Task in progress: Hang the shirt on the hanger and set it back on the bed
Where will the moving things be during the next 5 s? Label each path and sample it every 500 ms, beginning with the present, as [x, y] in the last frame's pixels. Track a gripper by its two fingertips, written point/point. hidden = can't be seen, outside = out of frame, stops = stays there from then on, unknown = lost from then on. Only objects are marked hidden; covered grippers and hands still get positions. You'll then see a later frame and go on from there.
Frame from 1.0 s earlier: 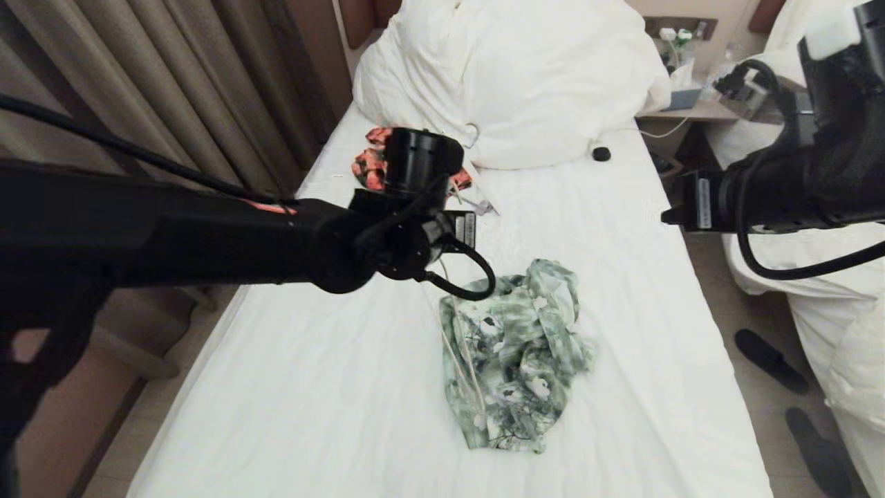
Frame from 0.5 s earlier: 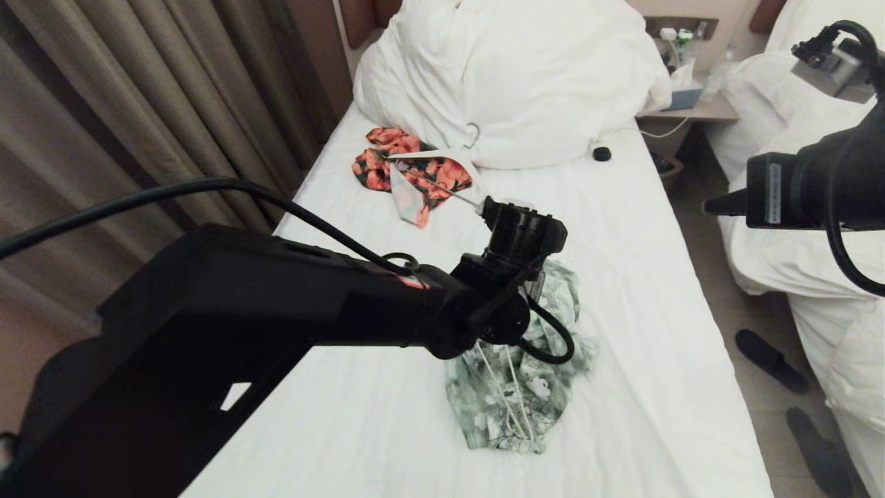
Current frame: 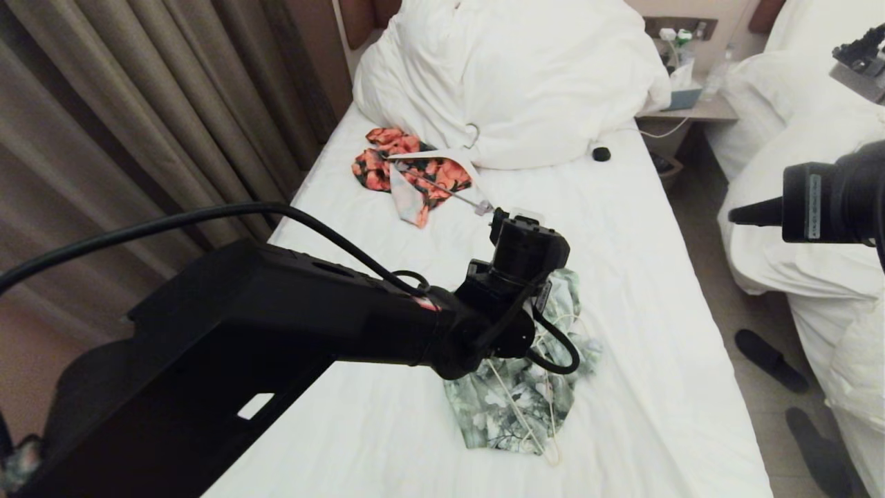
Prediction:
robot's left gripper: [487, 265]/[531, 278] [448, 272]/[450, 273] [283, 214]/[284, 214] outside outside outside outside outside stops
robot's right gripper: [734, 219]/[735, 219] [738, 280]/[740, 280] [878, 311]/[879, 312] outside outside outside outside outside outside outside outside

